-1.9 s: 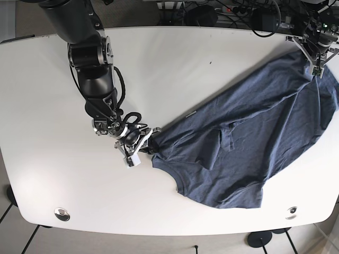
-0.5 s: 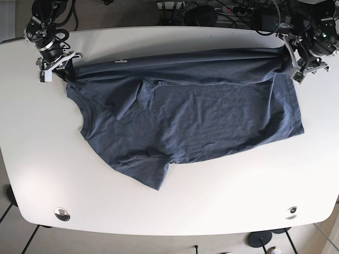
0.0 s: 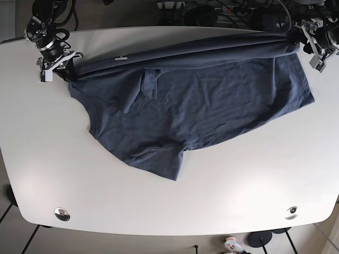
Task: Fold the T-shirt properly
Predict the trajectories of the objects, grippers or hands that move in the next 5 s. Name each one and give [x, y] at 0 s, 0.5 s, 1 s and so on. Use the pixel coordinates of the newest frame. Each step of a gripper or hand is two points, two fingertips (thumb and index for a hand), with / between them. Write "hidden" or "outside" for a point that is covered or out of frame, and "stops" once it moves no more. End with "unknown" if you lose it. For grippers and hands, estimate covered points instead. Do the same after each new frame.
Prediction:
navy blue T-shirt with white lettering: [183, 98] [183, 94] [183, 94] [181, 107] [181, 112] [181, 111] [182, 111] [187, 102] [187, 97] stops
robot's left gripper: [306, 53]/[293, 46] [281, 56]/[269, 49] [298, 83]/[288, 80] [290, 113]/[285, 112] [289, 140]/[282, 136] [304, 75]/[291, 71] [300, 64]/[294, 63] [315, 60]/[312, 60] [320, 59]/[310, 56] [302, 114]/[291, 110] [302, 135]/[292, 135]
robot's right gripper: [70, 77]/[68, 77] [70, 77]/[69, 77] [71, 78]/[70, 78] [74, 75]/[72, 74] [81, 62]/[80, 62] [88, 64]/[77, 64] [88, 64]/[77, 64] [84, 57]/[83, 57] [91, 46]/[71, 46] [98, 95]/[76, 98] [98, 147]/[79, 147]

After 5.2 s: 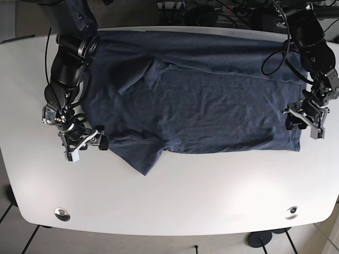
navy blue T-shirt with white lettering: [186, 96] [186, 96] [186, 96] [189, 98] [187, 94] [180, 84] [177, 80] stops
robot's left gripper: [301, 131]/[291, 132] [315, 133]/[307, 138] [305, 147]/[291, 153] [293, 150]/[292, 150] [301, 152]/[300, 152] [302, 115]/[301, 115] [301, 114]/[291, 113] [285, 111]/[275, 110] [286, 102]/[277, 102] [286, 101]/[277, 101] [283, 114]/[272, 111]
robot's right gripper: [105, 147]/[87, 147] [129, 140]/[110, 143] [124, 137]/[123, 137] [123, 137]/[122, 138] [99, 143]/[97, 144] [94, 99]/[92, 99] [113, 97]/[86, 103] [123, 117]/[100, 119] [102, 117]/[101, 117] [87, 73]/[85, 73] [117, 77]/[96, 82]

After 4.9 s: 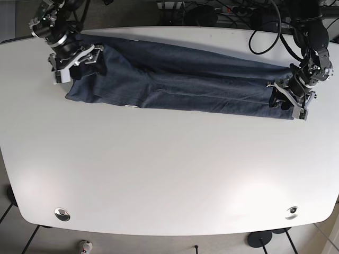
navy blue T-shirt with white lettering: [177, 78] [176, 85] [175, 93] [174, 100] [158, 100] [146, 101] [144, 101] [144, 101] [145, 101] [148, 103] [152, 106]
robot's left gripper: [285, 109]/[275, 107] [280, 98]/[270, 98] [301, 106]/[289, 108] [292, 99]/[279, 104] [268, 115]/[267, 115] [196, 108]/[195, 107] [167, 115]/[154, 104] [207, 128]/[199, 126] [218, 101]/[217, 101] stops
robot's right gripper: [101, 76]/[78, 78] [109, 91]/[102, 92] [101, 107]/[93, 108] [103, 105]/[96, 106] [106, 104]/[99, 105] [106, 104]/[99, 105] [107, 104]/[100, 105] [105, 121]/[97, 123] [65, 106]/[52, 97] [96, 112]/[84, 105] [88, 109]/[86, 109]

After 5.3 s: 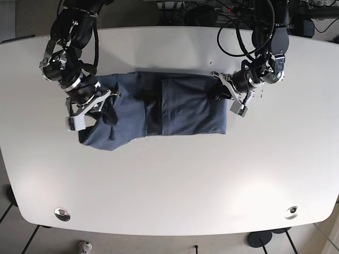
navy blue T-shirt with white lettering: [154, 107] [179, 108] [188, 107] [192, 107] [192, 106] [191, 105] [197, 127] [201, 127] [226, 128] [302, 102] [332, 90]
robot's left gripper: [214, 101]/[214, 101] [213, 101]/[212, 101] [213, 101]/[212, 101] [281, 107]/[281, 107] [244, 106]/[244, 106] [216, 90]/[216, 90] [231, 144]/[231, 144] [242, 157]/[226, 155] [214, 140]/[198, 136] [338, 95]/[325, 92] [328, 115]/[314, 109]
robot's right gripper: [112, 124]/[110, 124] [182, 125]/[180, 126] [217, 111]/[199, 119] [210, 98]/[184, 113] [178, 131]/[164, 135] [156, 148]/[153, 149] [155, 113]/[152, 115] [170, 98]/[167, 100] [143, 105]/[140, 106] [143, 111]/[139, 113] [143, 106]/[139, 107]

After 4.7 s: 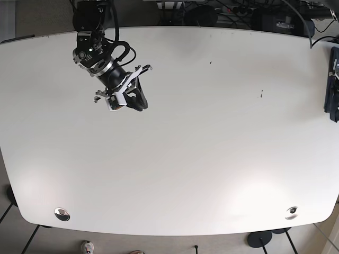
navy blue T-shirt with white lettering: [336, 86] [330, 92] [329, 93] [329, 93] [329, 93] [329, 93] [315, 121] [260, 236] hidden hidden hidden
white T-shirt with yellow cartoon print: hidden hidden hidden hidden hidden [156, 251] hidden [146, 250] hidden [186, 195] [185, 141]
human hand: outside outside outside outside outside [251, 244]/[256, 234] outside [276, 251]/[280, 247] outside outside outside
robot's left gripper: outside/[334, 86] [312, 135]/[297, 128] [243, 142]/[224, 133] [245, 109]/[224, 106] [243, 59]/[223, 56] outside outside outside outside outside outside
robot's right gripper: [143, 108]/[140, 110] [142, 106]/[139, 108] [117, 119]/[114, 120] [100, 107]/[97, 108] [94, 56]/[91, 57] outside outside [118, 4]/[115, 4] [122, 3]/[119, 3] [121, 1]/[119, 1] outside

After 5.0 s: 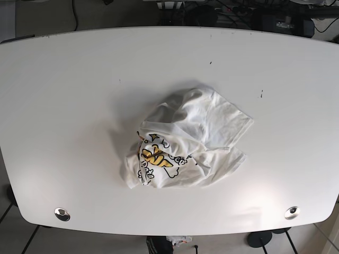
white T-shirt with yellow cartoon print: [185, 141] [185, 141] [185, 141] [185, 141] [186, 141] [187, 140] [185, 140] [174, 148] [156, 153] [151, 156] [148, 158]
robot's left gripper: outside outside [269, 33]/[249, 34] [292, 74]/[274, 79] [298, 69]/[281, 74] [315, 62]/[299, 68] [302, 76]/[284, 78] [297, 109]/[279, 110] [201, 119]/[184, 110] [161, 110]/[142, 93] [163, 114]/[162, 113]
robot's right gripper: outside outside [80, 40]/[77, 41] [163, 93]/[143, 109] [205, 86]/[197, 110] [207, 84]/[202, 97] [207, 124]/[205, 126] [150, 224]/[148, 225] outside outside outside

